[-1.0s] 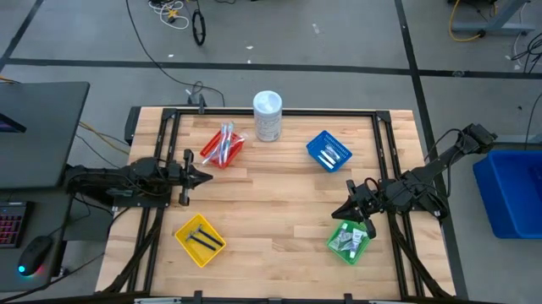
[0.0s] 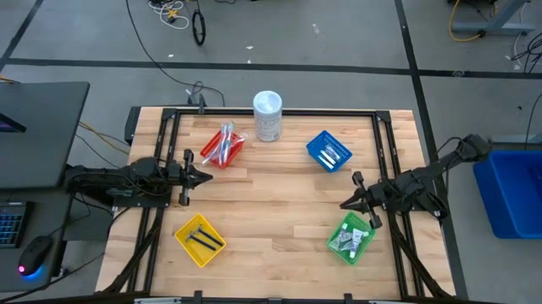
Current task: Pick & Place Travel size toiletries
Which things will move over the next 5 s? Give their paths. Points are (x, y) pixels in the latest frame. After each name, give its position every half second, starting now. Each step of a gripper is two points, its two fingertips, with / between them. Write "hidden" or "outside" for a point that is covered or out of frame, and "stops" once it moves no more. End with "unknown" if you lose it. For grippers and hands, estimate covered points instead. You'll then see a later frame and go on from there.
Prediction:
robot's right gripper: (340, 208)/(340, 206) (341, 202)/(340, 200) (340, 191)/(340, 190) (339, 176)/(339, 175) (340, 171)/(340, 169) stops

